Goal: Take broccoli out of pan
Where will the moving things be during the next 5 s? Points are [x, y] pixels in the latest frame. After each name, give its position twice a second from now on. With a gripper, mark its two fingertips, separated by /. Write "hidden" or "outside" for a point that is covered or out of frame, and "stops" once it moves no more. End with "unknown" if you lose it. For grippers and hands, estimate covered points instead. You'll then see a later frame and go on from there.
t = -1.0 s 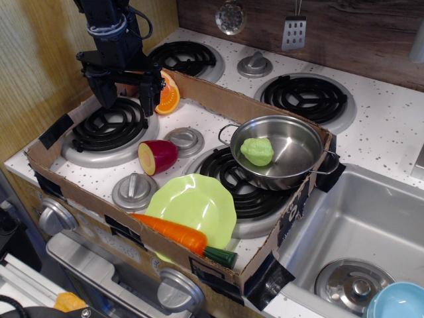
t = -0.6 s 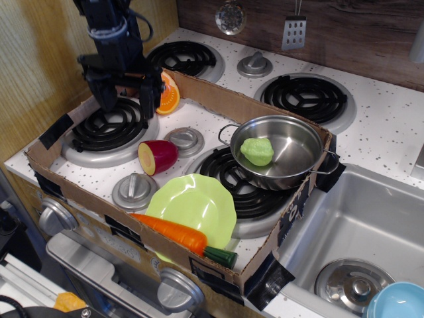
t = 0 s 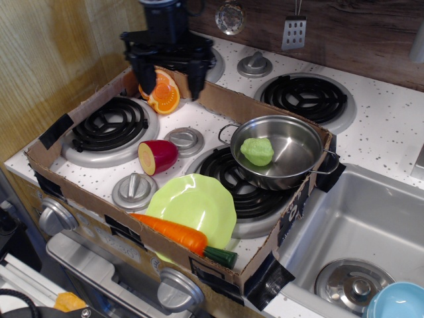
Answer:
green toy broccoli: [257, 152] [257, 152] [257, 152] [257, 151] [260, 147] [274, 147] [272, 140] [250, 105] [195, 105] [125, 126] [93, 158]
black robot gripper: [149, 95]/[195, 100] [197, 108]/[249, 111] [243, 123]/[296, 131] [246, 142]/[299, 148] [240, 149]/[293, 153] [246, 162]/[297, 162] [252, 158]/[294, 157] [231, 126]/[275, 117] [176, 125]/[219, 121] [104, 146]/[150, 137] [74, 179]/[116, 169]

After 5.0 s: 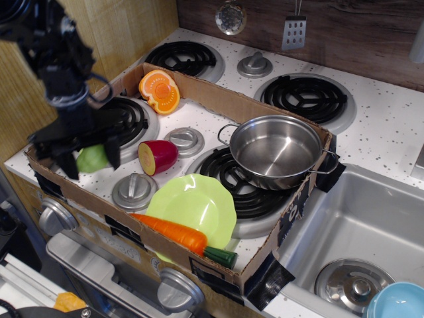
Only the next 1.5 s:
green toy broccoli: [93, 158] [98, 169] stops
black robot gripper: [74, 179]/[116, 169] [77, 181]/[126, 169] [85, 131]/[137, 126] [117, 107]/[166, 104]

